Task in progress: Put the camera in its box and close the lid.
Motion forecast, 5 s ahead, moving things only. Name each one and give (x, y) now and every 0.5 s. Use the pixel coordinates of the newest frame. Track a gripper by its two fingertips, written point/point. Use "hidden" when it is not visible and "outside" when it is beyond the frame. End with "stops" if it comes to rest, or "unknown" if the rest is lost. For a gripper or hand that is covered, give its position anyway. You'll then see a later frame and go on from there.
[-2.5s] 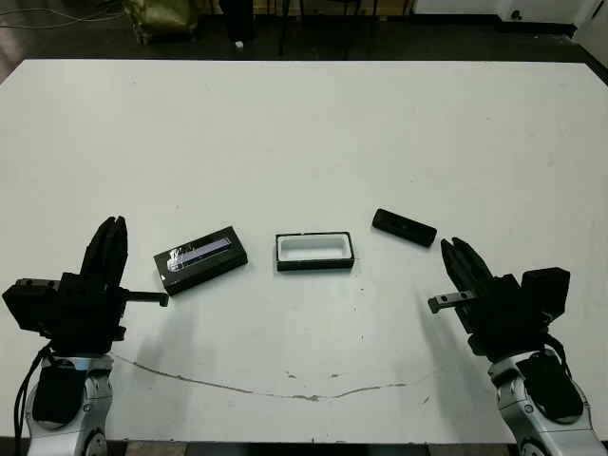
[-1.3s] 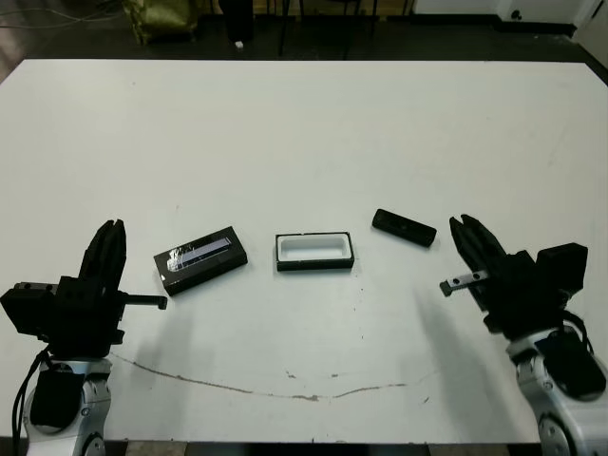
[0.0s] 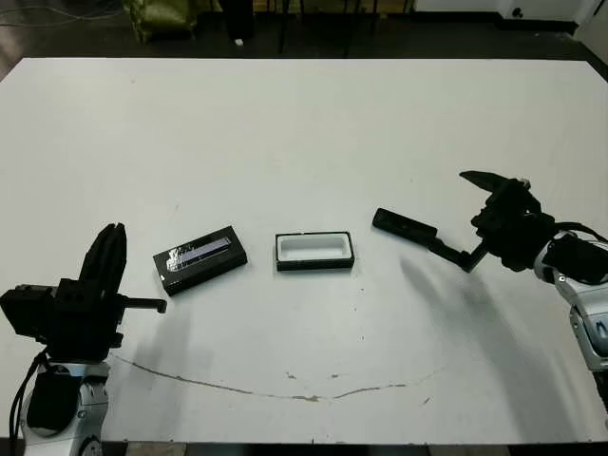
black stick camera: (405, 228) (405, 228) (405, 228) (405, 228) (404, 225) (398, 220) (395, 224) (385, 175) (339, 197) (317, 210) (318, 222)
right gripper: (406, 228)/(460, 174) (407, 235)/(450, 181) (407, 245)/(442, 189) (405, 245)/(433, 197) (402, 238)/(418, 210) (396, 234)/(408, 214) (394, 237)/(406, 216) (387, 191)/(395, 170) (345, 210)/(348, 187) (324, 222)/(326, 197) (325, 233)/(326, 208)

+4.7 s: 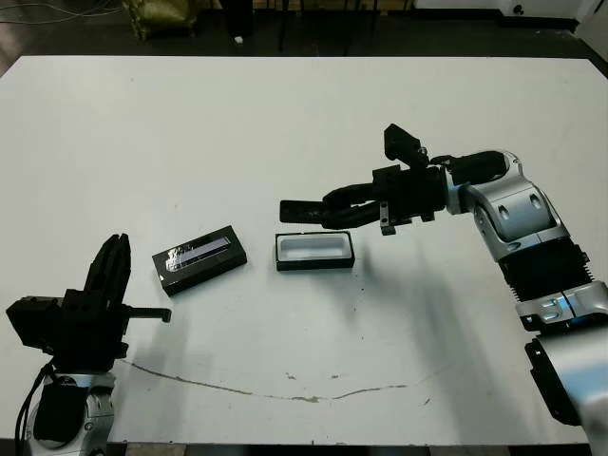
black stick camera: (314, 213) (319, 228) (314, 244) (311, 248) (314, 234) (317, 233) (318, 236) (319, 240) (319, 242) (319, 245) (315, 246)
right gripper: (321, 224)/(323, 199) (327, 239)/(328, 214) (322, 253)/(323, 228) (318, 256)/(319, 232) (322, 243)/(323, 219) (324, 243)/(325, 219) (326, 247)/(326, 222) (328, 250)/(327, 225) (327, 252)/(326, 227) (327, 255)/(326, 230) (323, 256)/(322, 231)

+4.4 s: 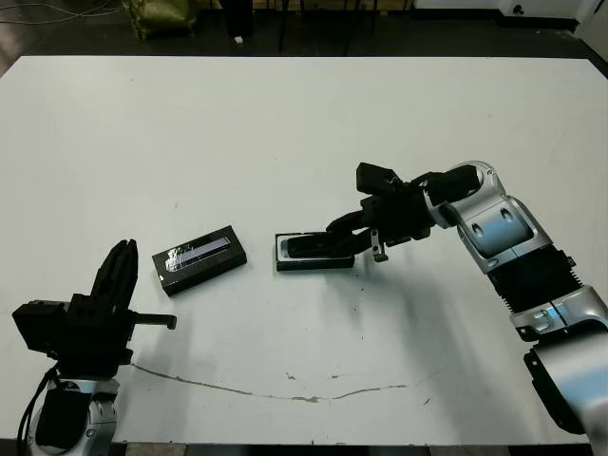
left gripper: (124, 240)/(134, 239) (125, 242)/(134, 241) (125, 244)/(135, 243) (126, 247)/(136, 245) (126, 246)/(136, 245) (127, 245)/(136, 244) (127, 244)/(136, 243) (127, 243)/(136, 242) (124, 238)/(133, 237) (125, 234)/(135, 233) (145, 214)/(167, 232)
right gripper: (328, 255)/(327, 230) (324, 255)/(323, 231) (320, 256)/(319, 231) (318, 256)/(317, 232) (317, 259)/(317, 233) (320, 277)/(320, 220) (328, 238)/(338, 179) (381, 192)/(409, 159) (481, 238)/(493, 233) (494, 262)/(509, 260) (488, 262)/(504, 261)

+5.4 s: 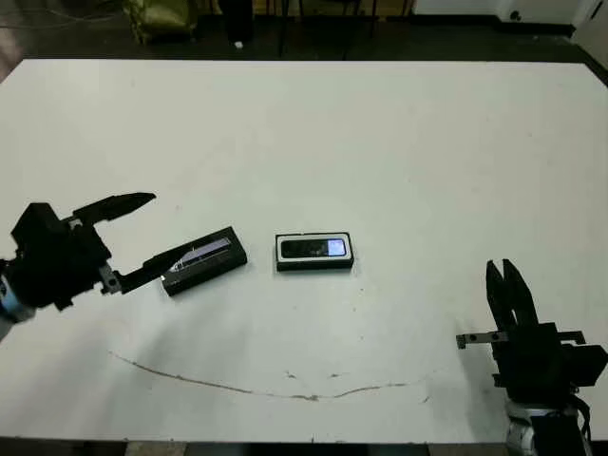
black box lid: (200, 260) (200, 260) (200, 260) (200, 260) (200, 260) (200, 260) (200, 260) (200, 260) (201, 260) (209, 243) (236, 214)
left gripper: (156, 196)/(193, 247) (175, 199)/(204, 265) (188, 216)/(215, 277) (188, 216)/(216, 278) (187, 222)/(215, 279) (186, 226)/(214, 282) (186, 232)/(212, 285) (186, 238)/(212, 289) (188, 245)/(211, 284) (195, 231)/(217, 266) (220, 199)/(240, 241)

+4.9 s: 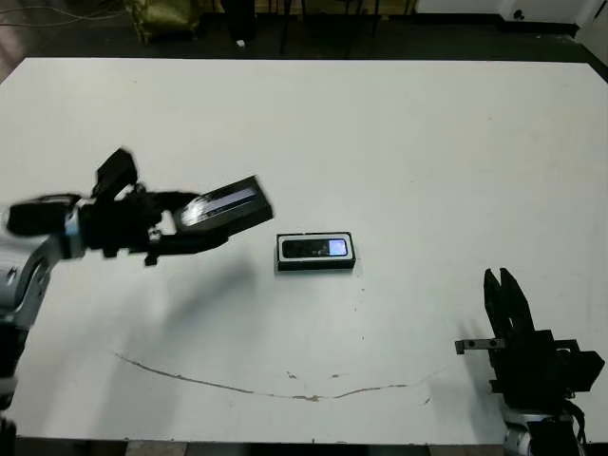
black box lid: (223, 211) (286, 226) (287, 228) (283, 233) (298, 241) (306, 241) (316, 244) stops
left gripper: (207, 198)/(229, 238) (270, 205)/(282, 254) (273, 209)/(282, 256) (270, 215)/(282, 259) (285, 225)/(295, 269) (293, 223)/(303, 268) (302, 228)/(313, 272) (304, 228)/(314, 272) (307, 227)/(315, 275) (313, 226)/(317, 280) (319, 225)/(319, 286)
right gripper: (488, 269)/(503, 268) (487, 267)/(502, 266) (488, 269)/(503, 268) (487, 271)/(502, 269) (496, 271)/(510, 270) (501, 271)/(515, 270) (506, 275)/(522, 274) stops

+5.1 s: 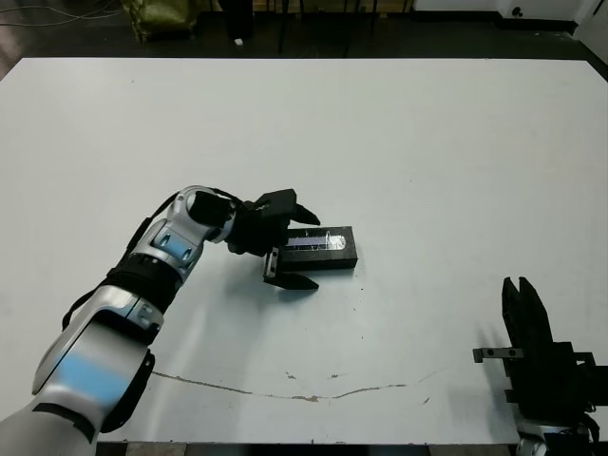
left gripper: (320, 224)/(319, 287) (318, 205)/(322, 270) (299, 184)/(323, 233) (286, 173)/(322, 206) (298, 204)/(314, 216) (310, 222)/(318, 227) (316, 233)/(324, 237) (296, 236)/(305, 239) (239, 221)/(248, 223) (165, 197)/(175, 197) (106, 178)/(117, 177)
right gripper: (506, 277)/(522, 276) (503, 277)/(518, 276) (501, 278)/(516, 277) (499, 278)/(513, 277) (493, 276)/(507, 275) (490, 278)/(504, 277) (487, 280)/(501, 279) (486, 278)/(500, 277) (485, 251)/(499, 250) (482, 208)/(497, 207) (480, 174)/(495, 173)

